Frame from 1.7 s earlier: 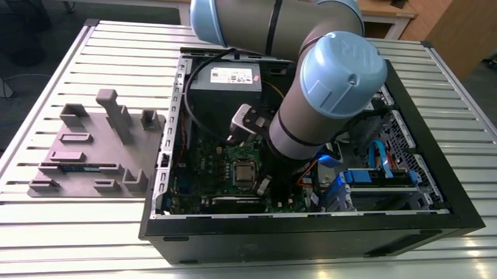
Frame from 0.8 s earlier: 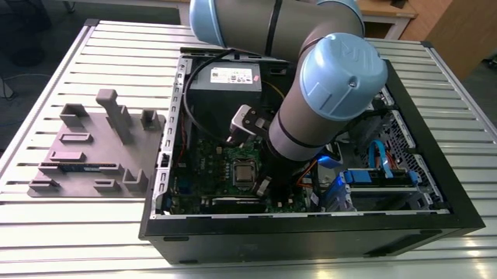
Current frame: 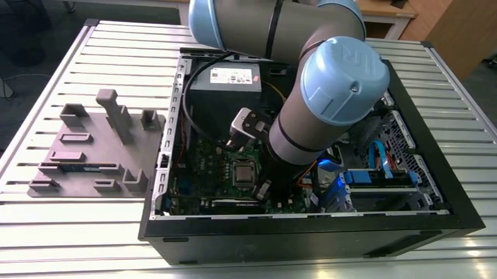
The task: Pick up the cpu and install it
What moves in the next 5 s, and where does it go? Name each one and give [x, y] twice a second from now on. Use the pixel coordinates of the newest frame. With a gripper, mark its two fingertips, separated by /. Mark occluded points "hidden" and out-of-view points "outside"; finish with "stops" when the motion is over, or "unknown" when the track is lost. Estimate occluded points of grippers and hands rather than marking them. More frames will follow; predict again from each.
gripper: [264, 189]/[264, 189] [263, 188]/[263, 188] [264, 186]/[264, 186] [264, 186]/[264, 186] [263, 184]/[263, 184] stops

